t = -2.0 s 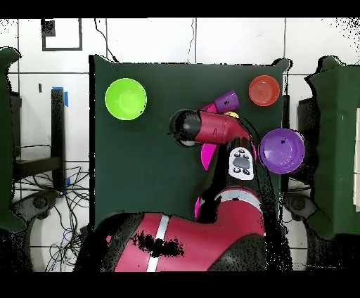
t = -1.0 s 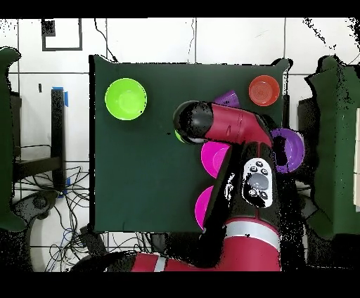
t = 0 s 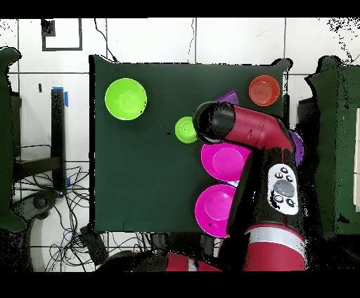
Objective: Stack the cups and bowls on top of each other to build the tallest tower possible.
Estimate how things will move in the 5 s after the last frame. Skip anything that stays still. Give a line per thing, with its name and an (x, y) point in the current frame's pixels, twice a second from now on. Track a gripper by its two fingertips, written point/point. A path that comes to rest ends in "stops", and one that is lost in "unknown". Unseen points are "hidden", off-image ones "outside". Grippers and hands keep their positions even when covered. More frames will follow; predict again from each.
gripper: (213, 121)/(224, 124) (219, 131)/(230, 133) (201, 140)/(212, 141) (208, 117)/(218, 117) (219, 108)/(229, 108) (218, 103)/(228, 103) (217, 99)/(227, 98) (210, 94)/(220, 93) (185, 95)/(195, 94) (182, 100)/(191, 100) (187, 105)/(195, 104)

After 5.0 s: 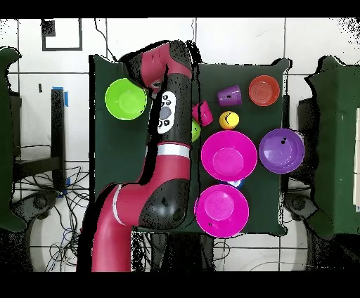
pink cup: (201, 114) (201, 114) (201, 114) (202, 115) (203, 117) (203, 119) (203, 121) (203, 120) hidden (214, 75) (215, 75)
gripper: (187, 105)/(195, 104) (192, 103)/(200, 102) (192, 104)/(201, 103) (195, 107)/(204, 107) (197, 109)/(205, 108) (207, 109)/(207, 109) (210, 112)/(210, 112) (208, 115)/(208, 115) (218, 104)/(218, 104) (223, 81)/(223, 81) (228, 75)/(228, 75)

